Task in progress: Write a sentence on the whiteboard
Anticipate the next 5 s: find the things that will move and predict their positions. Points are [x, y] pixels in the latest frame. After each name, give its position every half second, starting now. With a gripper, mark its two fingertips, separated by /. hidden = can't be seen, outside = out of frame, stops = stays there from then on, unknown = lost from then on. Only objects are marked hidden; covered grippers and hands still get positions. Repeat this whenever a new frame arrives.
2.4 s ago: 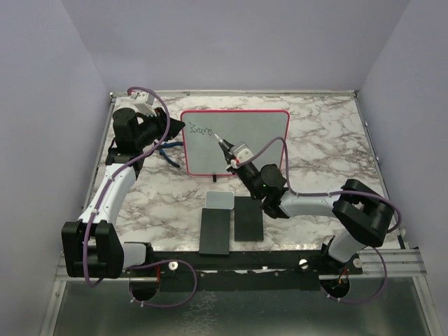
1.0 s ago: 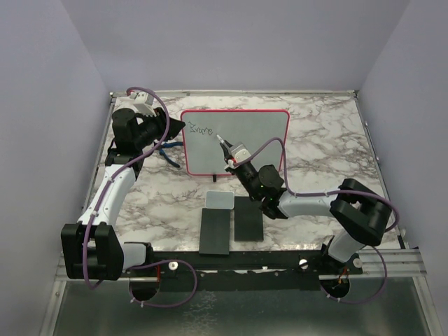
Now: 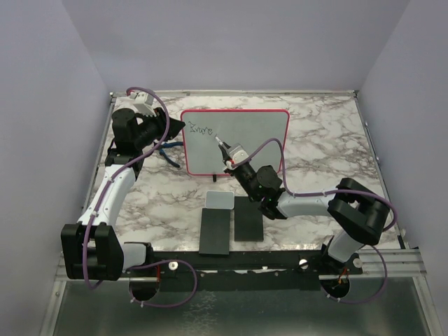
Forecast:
white marker pen: [223, 146] [228, 138] [232, 140] [239, 136] [231, 141] [230, 138] [230, 137] [230, 139] [232, 141] stops
robot's right gripper: [221, 143]/[222, 142] [226, 137]/[228, 135] [230, 139]/[232, 138] [237, 135]/[238, 133] [228, 140]/[230, 139] [227, 137]/[229, 135] [227, 136]/[229, 134] [228, 138]/[229, 136] stops

